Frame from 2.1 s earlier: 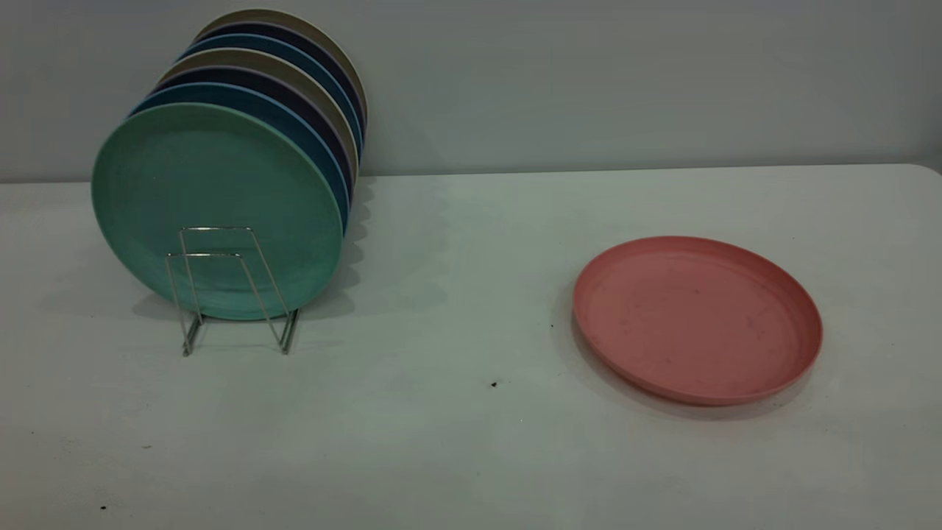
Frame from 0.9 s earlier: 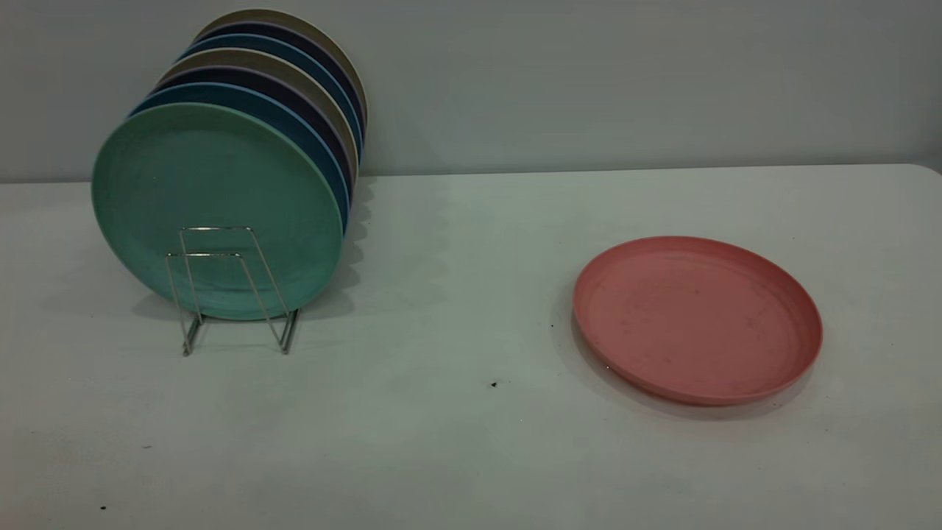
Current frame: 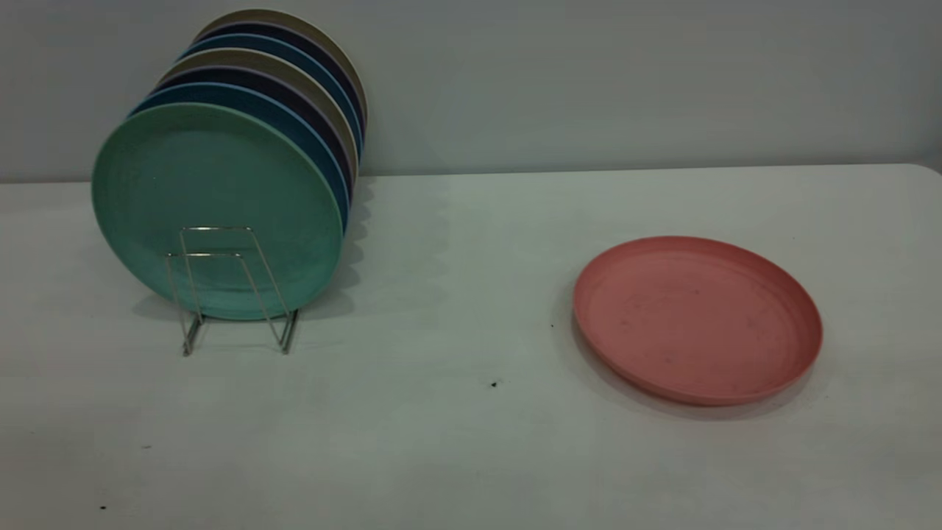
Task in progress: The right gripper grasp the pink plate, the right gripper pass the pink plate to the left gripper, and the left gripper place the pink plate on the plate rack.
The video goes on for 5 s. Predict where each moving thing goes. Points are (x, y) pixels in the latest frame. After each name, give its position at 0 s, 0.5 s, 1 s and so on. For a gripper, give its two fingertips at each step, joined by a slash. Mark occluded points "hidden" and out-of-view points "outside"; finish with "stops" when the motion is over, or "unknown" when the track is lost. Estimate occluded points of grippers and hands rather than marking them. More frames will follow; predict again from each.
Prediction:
pink plate: (698, 318) (698, 318) (698, 318) (698, 318) (698, 318) (698, 318) (686, 316) (627, 269) (564, 238) (537, 232) (528, 222)
robot's left gripper: outside outside (98, 39)/(153, 31) (361, 128)/(410, 126) (410, 196)/(460, 189) (412, 199)/(461, 190) (412, 197)/(461, 190) (410, 187)/(459, 178) (410, 182)/(460, 174) (422, 200)/(457, 193) (439, 189)/(446, 187)
robot's right gripper: outside outside (880, 202)/outside (852, 215)/(902, 237) (811, 303)/(852, 330) (786, 328)/(822, 357) (774, 346)/(793, 363) (721, 282)/(722, 283) (643, 291)/(643, 292) (634, 277)/(634, 278) (631, 257)/(637, 270)

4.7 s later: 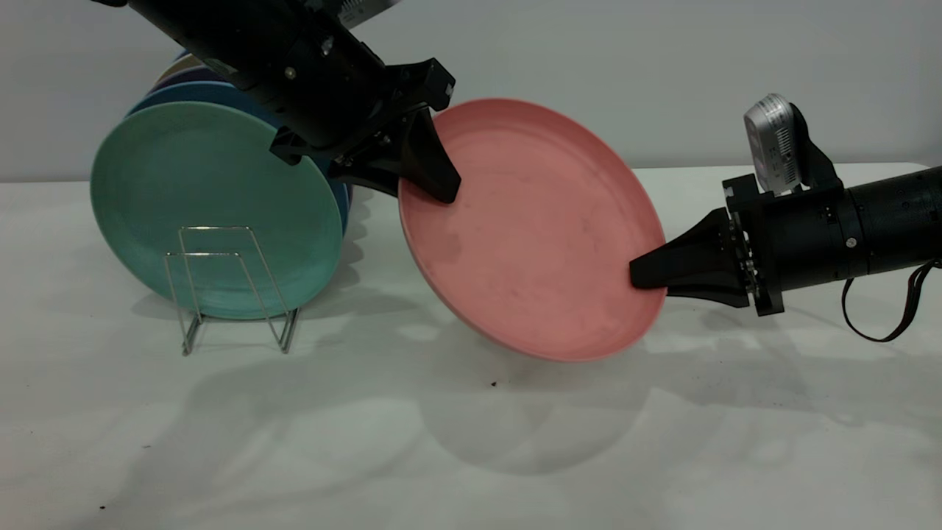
pink plate: (533, 230) (526, 218) (331, 142) (175, 89) (168, 88) (164, 104) (158, 135) (156, 155) (161, 178) (164, 223) (175, 245)
robot's left gripper: (436, 196)/(454, 192) (434, 178)/(440, 177) (257, 53)/(262, 56) outside outside (150, 2)/(148, 10) (151, 21)/(149, 28) (144, 54)/(143, 63) (125, 41)/(124, 79) (115, 59)/(112, 98) outside/(76, 17)
robot's right gripper: (633, 278)/(633, 279) (648, 186)/(661, 213) outside outside outside outside outside outside outside outside outside

